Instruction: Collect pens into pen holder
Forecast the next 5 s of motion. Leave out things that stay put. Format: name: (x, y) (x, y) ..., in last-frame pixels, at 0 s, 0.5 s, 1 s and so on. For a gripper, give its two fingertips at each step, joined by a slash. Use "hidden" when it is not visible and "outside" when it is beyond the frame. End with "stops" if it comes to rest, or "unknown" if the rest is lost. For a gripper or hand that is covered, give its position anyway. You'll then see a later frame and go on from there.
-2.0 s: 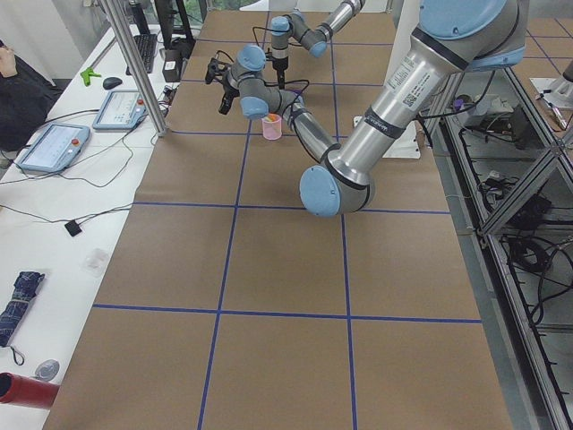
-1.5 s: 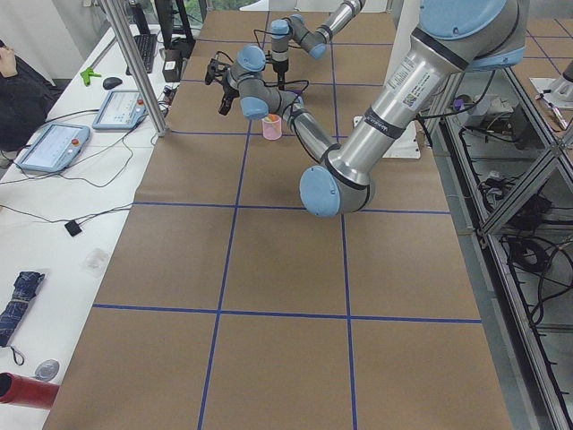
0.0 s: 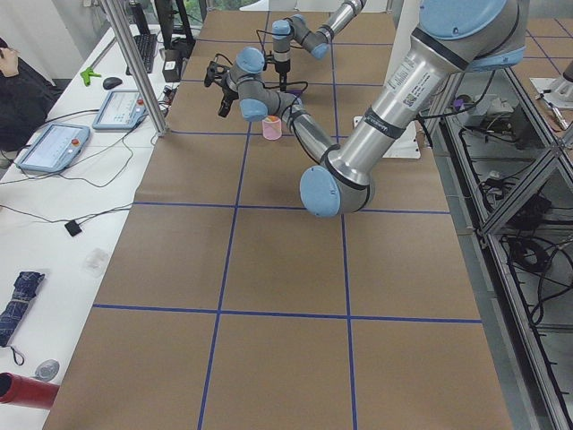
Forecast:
purple pen: hidden hidden hidden hidden (283, 85) (271, 80) (259, 75) (260, 82) (264, 93) (268, 103) (269, 110)
robot's left gripper: (220, 114)/(226, 94) (220, 115)/(226, 95) (220, 114)/(226, 94) (220, 114)/(226, 94) (216, 114)/(222, 94) (209, 128)/(217, 109) (204, 140)/(212, 120) (203, 146)/(212, 127) (204, 152)/(212, 133) (204, 156)/(212, 137) (203, 158)/(211, 139)
robot's right gripper: (283, 97)/(284, 90) (284, 96)/(284, 91) (284, 96)/(284, 92) (283, 94)/(283, 92) (273, 85)/(273, 84) (256, 73)/(256, 71) (246, 68)/(246, 67) (254, 74)/(252, 73) (263, 90)/(261, 89) (261, 98)/(260, 97) (261, 101)/(260, 100)

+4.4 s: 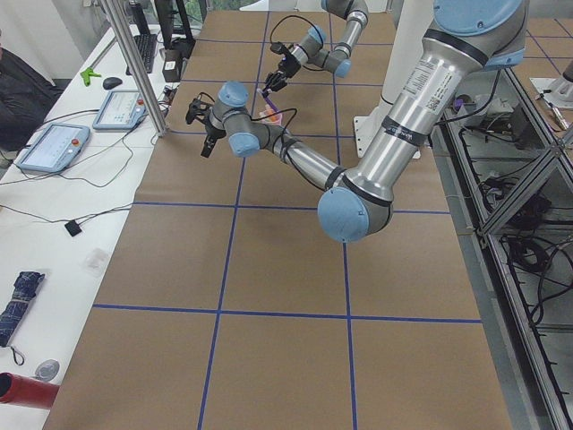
purple pen: (268, 101) (269, 108) (270, 115) (270, 120) stops
robot's left gripper: (204, 155)/(212, 136) (203, 158)/(211, 139) (203, 159)/(211, 140) (198, 161)/(206, 141) (188, 178)/(198, 158) (178, 212)/(190, 192) (172, 253)/(189, 231) (200, 305)/(216, 279) (220, 331)/(234, 302) (231, 307)/(242, 277) (242, 302)/(250, 272)
robot's right gripper: (262, 96)/(260, 95) (261, 101)/(259, 99) (265, 104)/(261, 101) (269, 98)/(261, 91) (260, 77)/(255, 70) (253, 49)/(253, 43) (256, 28)/(257, 22) (271, 22)/(271, 15) (274, 20)/(274, 12) (277, 16)/(278, 8) (281, 14)/(282, 7)

